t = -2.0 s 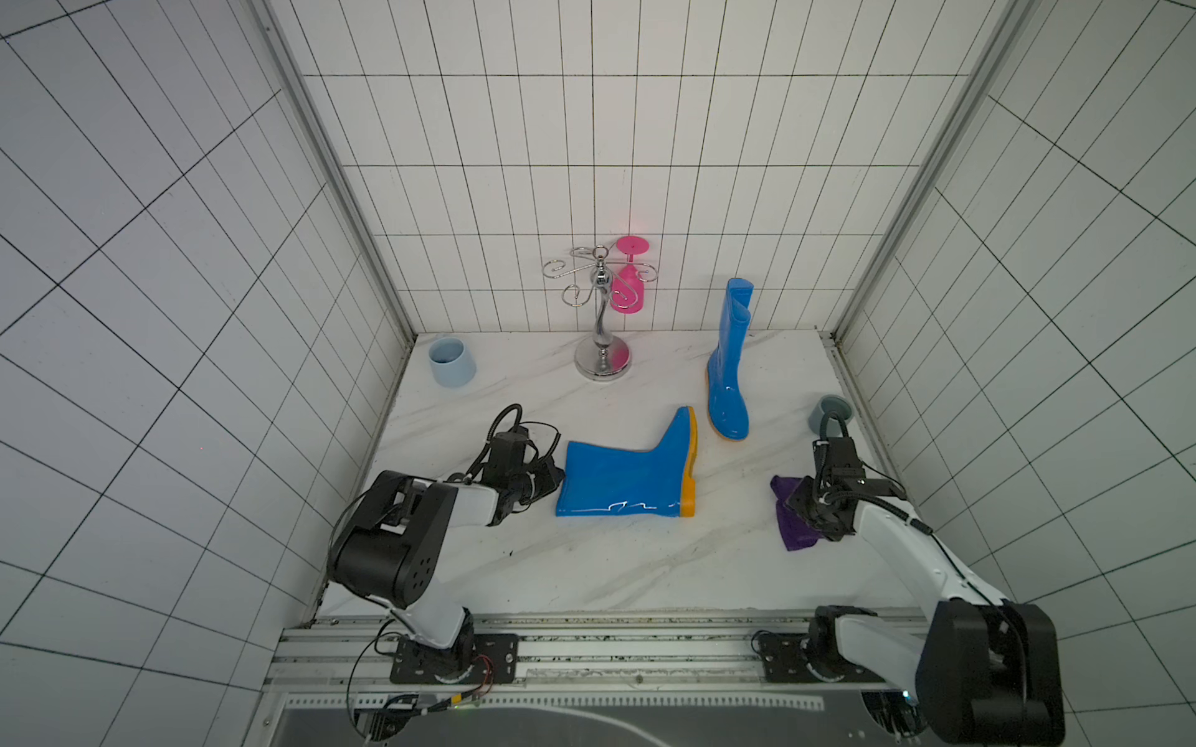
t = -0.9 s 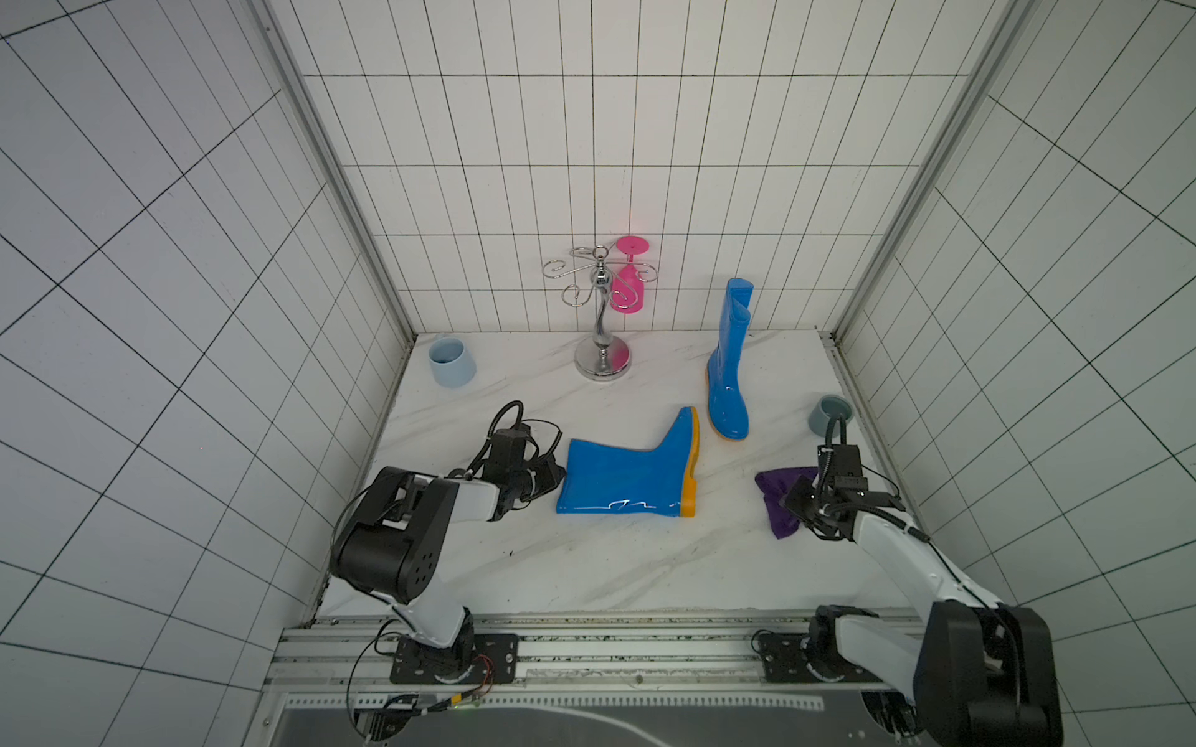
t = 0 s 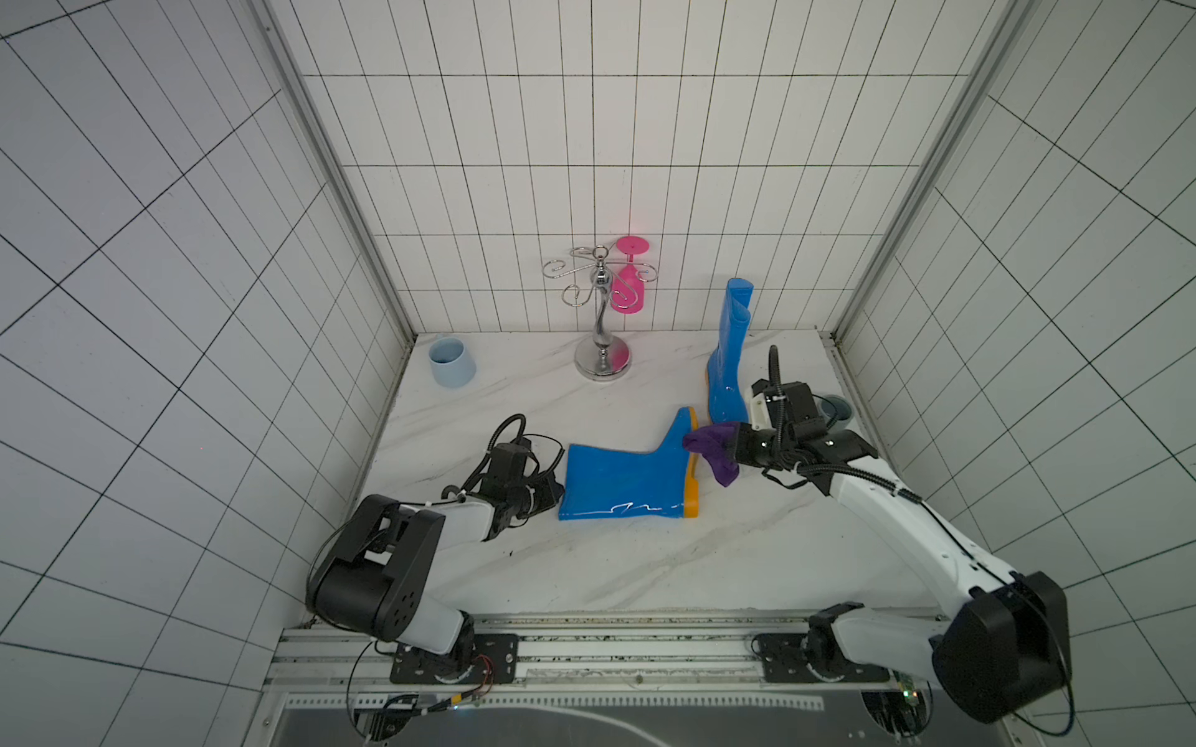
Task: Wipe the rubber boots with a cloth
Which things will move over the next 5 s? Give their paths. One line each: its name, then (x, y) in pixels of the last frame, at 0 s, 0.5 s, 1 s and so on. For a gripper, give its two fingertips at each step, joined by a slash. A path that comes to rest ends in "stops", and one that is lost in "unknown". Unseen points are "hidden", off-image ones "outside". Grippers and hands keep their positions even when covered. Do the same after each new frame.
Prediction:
purple cloth: (716, 450) (682, 471) (673, 475) (675, 478) (678, 478) (680, 480) (678, 484) (684, 484) (683, 484) (670, 482) (640, 475)
left gripper: (566, 487)/(564, 495) (569, 485)/(567, 493) (579, 469)/(577, 476) (579, 469)/(577, 476) (579, 469)/(577, 476) (579, 469)/(577, 476) (579, 469)/(577, 476) (583, 474)/(581, 482) stops
right gripper: (725, 446)/(727, 439) (680, 469)/(682, 461) (670, 474)/(674, 467) (667, 467)/(671, 460) (667, 469)/(673, 463) (665, 472)/(671, 469) (667, 484)/(673, 480) (673, 484)/(678, 480) (672, 484)/(678, 480) (662, 482)/(668, 478) (636, 476)/(642, 471)

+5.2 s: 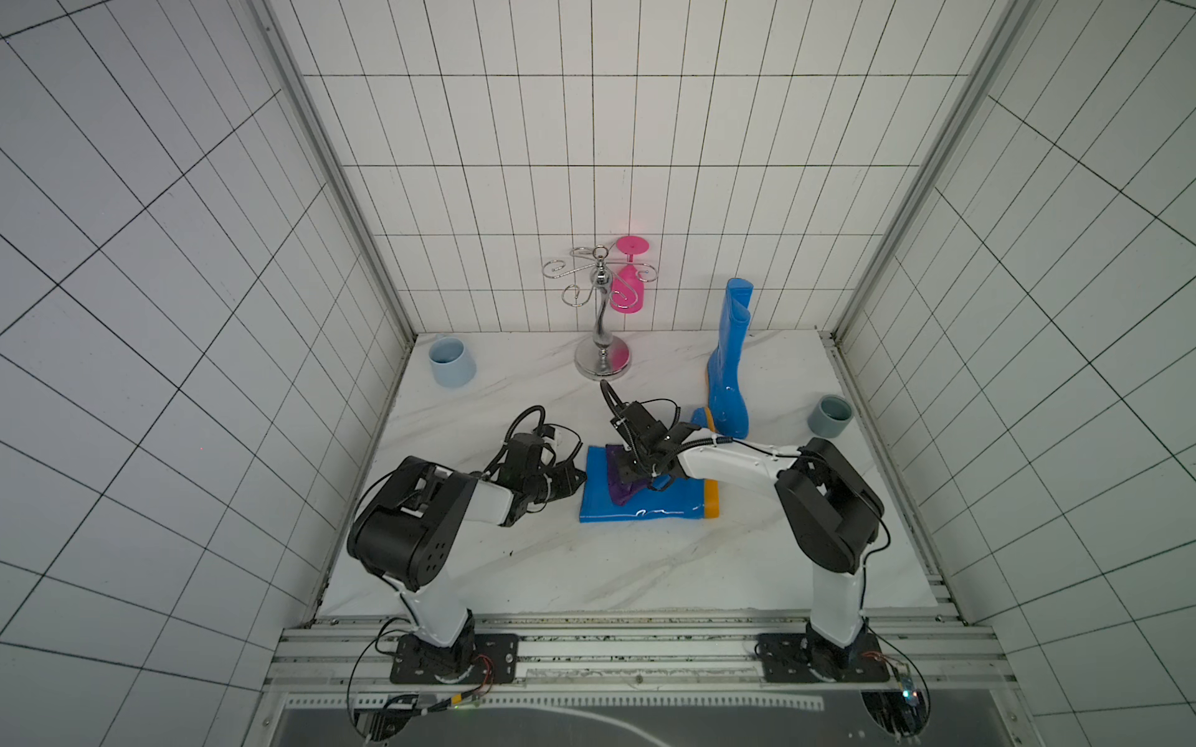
purple cloth: (628, 472) (613, 472) (640, 458) (649, 466) (647, 490) (624, 498) (640, 485) (675, 493) (678, 522) (648, 528) (606, 520)
right gripper: (626, 474)/(632, 469) (613, 472)/(619, 467) (637, 456)/(643, 451) (644, 464)/(650, 458) (641, 486)/(646, 481) (617, 494)/(623, 488) (636, 482)/(642, 476) (673, 492)/(679, 485) (674, 521)/(679, 514) (634, 526)/(640, 521) (596, 513)/(602, 507)

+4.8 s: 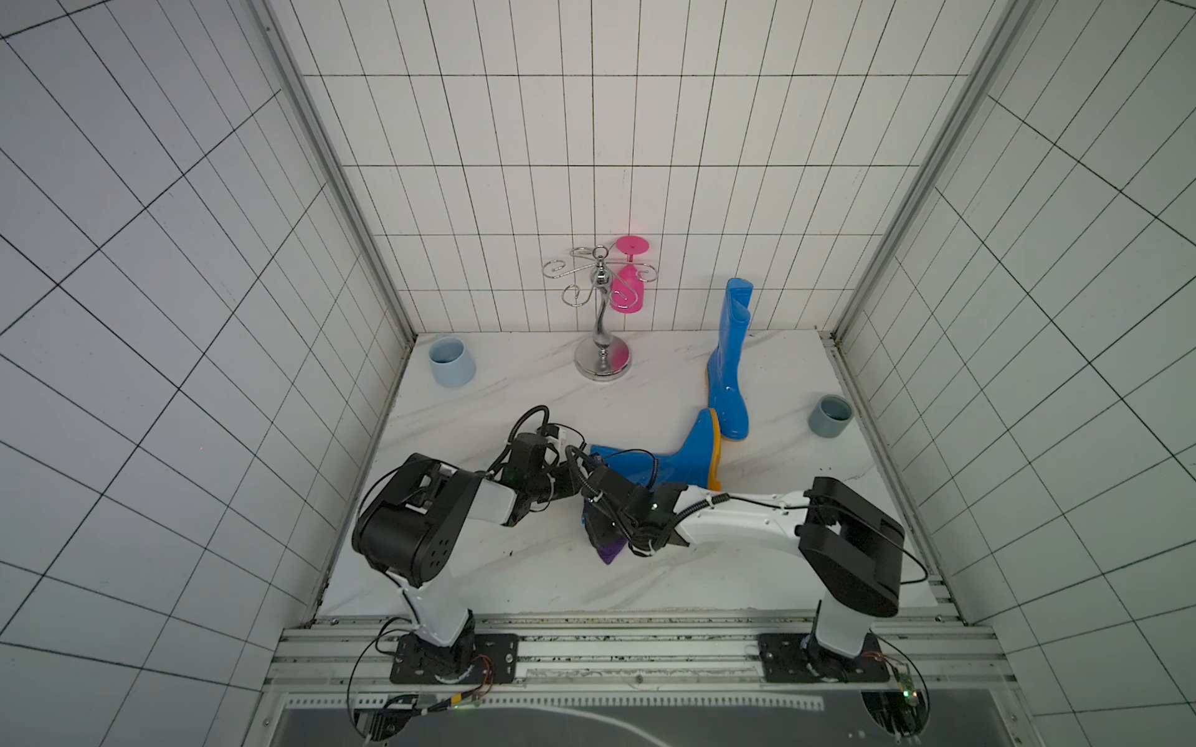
purple cloth: (607, 530) (604, 504) (660, 472) (672, 475) (683, 477) (690, 474) (692, 469) (693, 463) (694, 446) (695, 430) (695, 413)
left gripper: (592, 472)/(591, 480) (592, 472)/(591, 480) (592, 472)/(591, 480) (592, 472)/(591, 480) (592, 472)/(591, 480) (596, 474)/(595, 482) (607, 478)/(605, 488) (617, 482)/(615, 493) (610, 479)/(609, 489) (604, 476)/(602, 484) (598, 472)/(596, 480)
right gripper: (592, 525)/(598, 519) (602, 495)/(607, 489) (654, 469)/(660, 461) (666, 472)/(672, 466) (678, 476)/(683, 470) (685, 474)/(691, 468) (688, 467)/(694, 462) (691, 461)/(697, 456) (689, 444)/(695, 439) (686, 428)/(692, 422) (684, 411)/(690, 405)

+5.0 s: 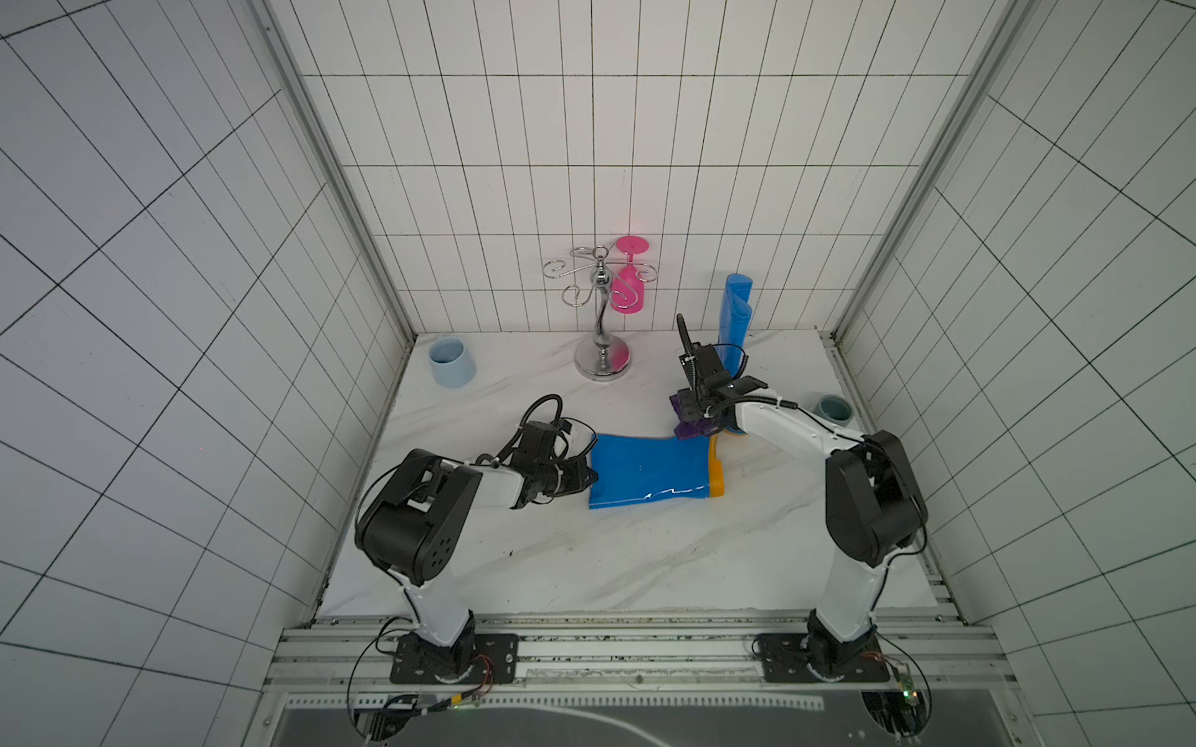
blue rubber boot with orange sole: (662, 461) (662, 461) (662, 461) (662, 461) (653, 447) (650, 444) (644, 438) (641, 435) (641, 437) (640, 446) (636, 452)
purple cloth: (695, 413) (691, 431) (679, 474) (680, 485) (680, 451) (682, 407) (668, 386) (659, 376) (658, 384) (666, 420) (657, 473)
right gripper: (684, 411)/(690, 405) (687, 430)/(693, 424) (679, 472)/(684, 467) (680, 484)/(685, 478) (682, 451)/(688, 445) (676, 405)/(682, 400) (665, 387)/(670, 382) (659, 380)/(665, 374) (659, 389)/(665, 384) (665, 424)/(670, 419) (661, 474)/(666, 467)

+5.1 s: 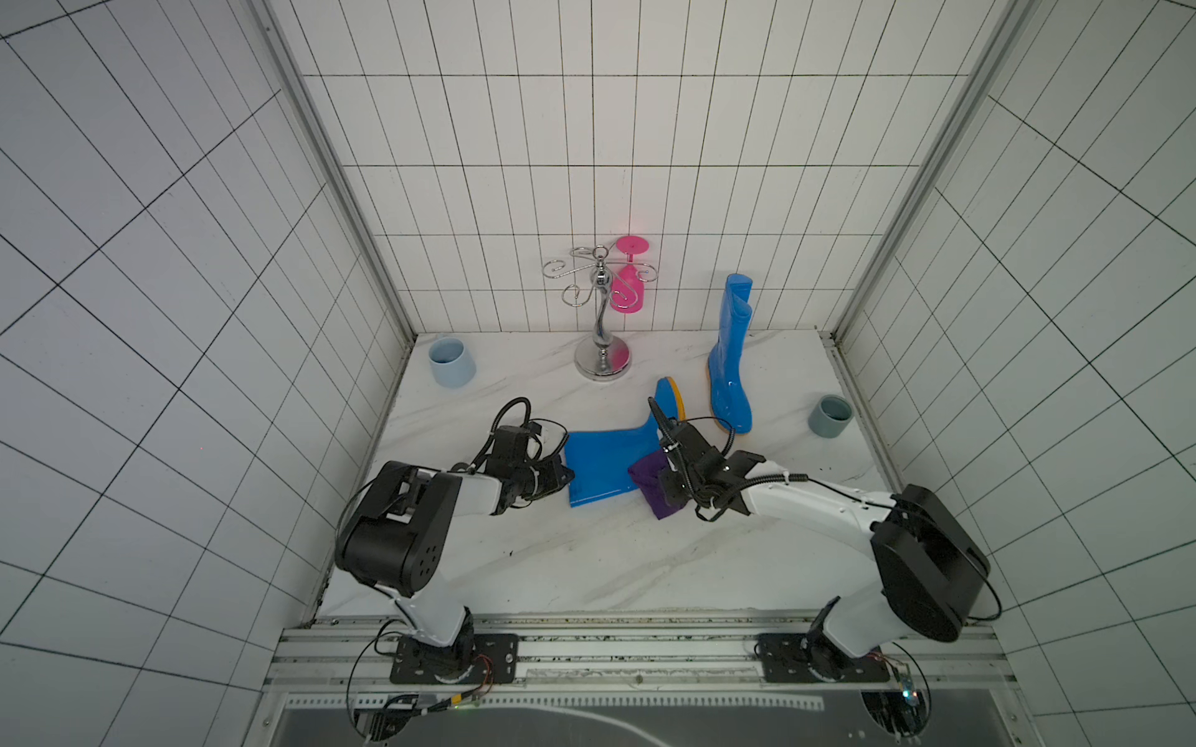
blue rubber boot with orange sole: (635, 454) (617, 453) (601, 444) (554, 446) (471, 474) (548, 500) (581, 499) (618, 505) (646, 508) stops
purple cloth: (656, 484) (696, 487) (743, 500) (753, 500) (759, 489) (761, 483) (771, 481) stops
left gripper: (576, 472)/(574, 480) (557, 469)/(555, 476) (543, 452)/(542, 459) (525, 435)/(523, 442) (501, 433)/(499, 441) (599, 476)/(597, 484) (658, 492)/(656, 500) (701, 512)/(697, 519) (730, 514)/(723, 527) (686, 472)/(677, 491) (638, 456)/(630, 476)
right gripper: (660, 484)/(665, 476) (697, 485)/(703, 477) (740, 494)/(745, 486) (753, 497)/(757, 490) (762, 489)/(766, 482) (770, 487)/(774, 479) (779, 486)/(783, 479) stops

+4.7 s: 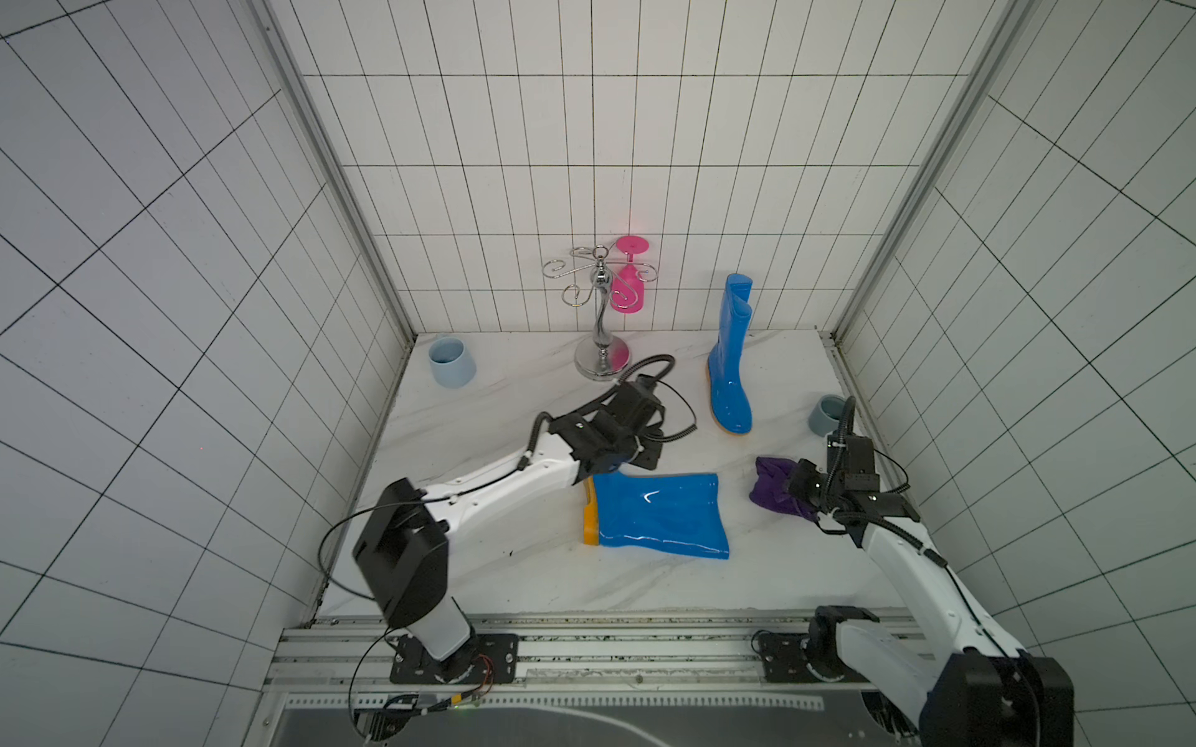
purple cloth: (779, 486) (779, 486) (779, 487) (772, 491) (723, 498) (662, 493) (627, 489) (657, 495) (665, 496) (635, 489) (634, 524)
left gripper: (656, 446)/(647, 467) (626, 462)/(619, 482) (596, 478)/(592, 497) (605, 484)/(594, 500) stops
right gripper: (787, 487)/(790, 480) (786, 488)/(790, 481) (785, 489)/(789, 482) (777, 491)/(781, 484) (727, 500)/(730, 492) (666, 494)/(669, 486) (630, 490)/(633, 483) (659, 497)/(663, 490) (669, 497)/(672, 490) (643, 489)/(647, 482) (642, 523)/(646, 515)

